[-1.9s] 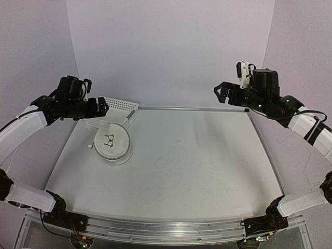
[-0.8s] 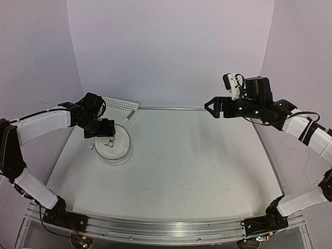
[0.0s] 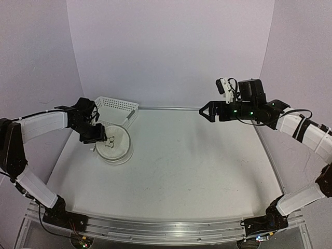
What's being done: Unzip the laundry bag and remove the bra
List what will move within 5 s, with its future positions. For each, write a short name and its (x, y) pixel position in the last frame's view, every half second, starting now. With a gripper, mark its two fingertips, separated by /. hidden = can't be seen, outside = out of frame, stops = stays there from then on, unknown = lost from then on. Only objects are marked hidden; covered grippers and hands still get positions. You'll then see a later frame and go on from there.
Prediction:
round white mesh laundry bag: (114, 145) (118, 144) (113, 141) (100, 140) (88, 142) (86, 143) stops
robot's left gripper: (96, 141)/(106, 139) (102, 141)/(103, 141) (99, 136)/(99, 136) (83, 132)/(83, 131) (72, 137)/(75, 136) (62, 122)/(73, 114) (79, 106)/(94, 95) (95, 114)/(109, 102) (98, 121)/(109, 111) (100, 122)/(109, 115) (100, 124)/(107, 118)
robot's right gripper: (200, 112)/(216, 111) (199, 113)/(214, 112) (183, 113)/(198, 112) (163, 109)/(177, 109) (147, 112)/(161, 111) (149, 118)/(163, 116) (166, 109)/(184, 107) (193, 108)/(212, 109) (208, 105)/(227, 109) (208, 106)/(228, 110) (206, 109)/(226, 112)

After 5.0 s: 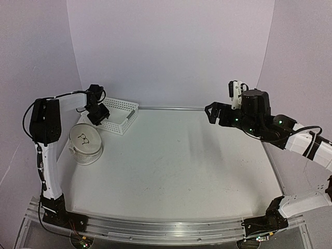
white perforated plastic basket: (110, 115) (115, 116) (128, 118) (145, 121) (173, 129) (185, 136) (192, 140) (201, 142) stops
robot's left gripper: (101, 124)/(107, 119) (103, 124)/(106, 122) (107, 123)/(107, 123) (126, 122)/(127, 122) (152, 129)/(153, 128) (164, 137)/(165, 137) (171, 140)/(172, 140) (179, 141)/(182, 140) (175, 142)/(184, 138) (156, 122)/(171, 117) (108, 120)/(125, 114)
robot's right gripper: (206, 109)/(226, 112) (205, 110)/(225, 113) (203, 112)/(223, 115) (206, 112)/(226, 115) (217, 111)/(237, 115) (221, 114)/(240, 119) (221, 118)/(241, 122) (223, 119)/(243, 123) (224, 119)/(244, 123) (217, 122)/(237, 124) (203, 119)/(223, 121)

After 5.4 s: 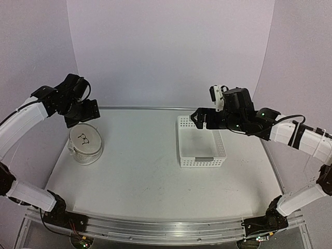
round white mesh laundry bag: (86, 144) (86, 144) (86, 144) (86, 144) (86, 144) (94, 146) (110, 148) (120, 146) (125, 145) (128, 144) (130, 145)
robot's left gripper: (78, 121)/(97, 114) (53, 139)/(70, 131) (59, 141)/(74, 133) (67, 137)/(76, 132) (75, 134)/(75, 134) (82, 135)/(83, 134) (102, 137)/(103, 137) (114, 133)/(114, 132) (119, 132)/(120, 132) (123, 134)/(124, 133) (125, 135)/(126, 134)
robot's right gripper: (192, 117)/(212, 118) (185, 117)/(204, 117) (185, 117)/(204, 117) (186, 116)/(205, 116) (185, 118)/(203, 119) (167, 138)/(185, 136) (147, 145)/(161, 144) (137, 145)/(148, 145) (131, 148)/(139, 148) (131, 150)/(138, 151) (132, 149)/(137, 150)

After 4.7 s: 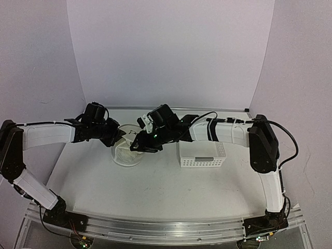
round white mesh laundry bag: (129, 145) (131, 145) (131, 146) (135, 146) (139, 146) (141, 146) (140, 148) (139, 148) (137, 147) stops
robot's left gripper: (125, 134)/(125, 134) (126, 135)/(126, 134) (127, 135)/(127, 135) (129, 137)/(130, 136) (132, 134)/(133, 134) (132, 134)/(132, 133) (127, 136)/(132, 132) (114, 132)/(124, 124) (113, 152)/(123, 139) (117, 146)/(123, 131) (121, 145)/(125, 136)
robot's right gripper: (131, 149)/(138, 150) (133, 149)/(137, 150) (135, 150)/(136, 150) (144, 154)/(144, 154) (152, 158)/(153, 158) (158, 159)/(158, 159) (154, 160)/(154, 160) (145, 155)/(146, 155) (134, 148)/(135, 148) (131, 147)/(132, 147) (132, 149)/(132, 149)

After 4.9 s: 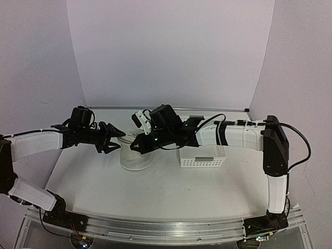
round white mesh laundry bag: (135, 149) (137, 149) (139, 148) (140, 147) (142, 146) (141, 146) (139, 147) (137, 147) (137, 147) (138, 147) (140, 145)
robot's left gripper: (120, 145)/(125, 134) (125, 141)/(125, 141) (128, 138)/(128, 137) (130, 135)/(131, 134) (134, 130)/(135, 129) (115, 134)/(126, 128) (112, 141)/(123, 131) (118, 152)/(128, 139) (122, 146)/(127, 137) (125, 142)/(126, 142) (129, 140)/(129, 140)
robot's right gripper: (131, 148)/(132, 148) (137, 157)/(138, 157) (153, 161)/(153, 161) (162, 159)/(162, 159) (153, 159)/(153, 159) (142, 157)/(143, 157) (135, 151)/(135, 151) (129, 147)/(130, 147) (129, 148)/(129, 148) (136, 156)/(136, 156) (155, 155)/(156, 155)

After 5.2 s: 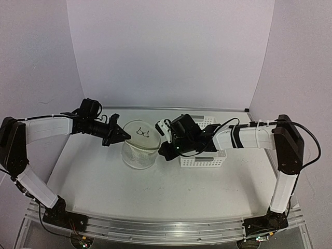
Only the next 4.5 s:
robot's left gripper: (130, 138)/(130, 137) (134, 131)/(134, 130) (125, 133)/(133, 127) (116, 135)/(127, 125) (123, 147)/(132, 133) (127, 140)/(131, 132) (130, 140)/(130, 140) stops
robot's right gripper: (160, 153)/(160, 152) (154, 157)/(154, 157) (141, 151)/(141, 151) (135, 147)/(136, 147) (135, 148)/(136, 148) (136, 151)/(137, 151) (138, 150)/(138, 149) (149, 153)/(149, 153) (165, 149)/(165, 148) (163, 149)/(164, 148)

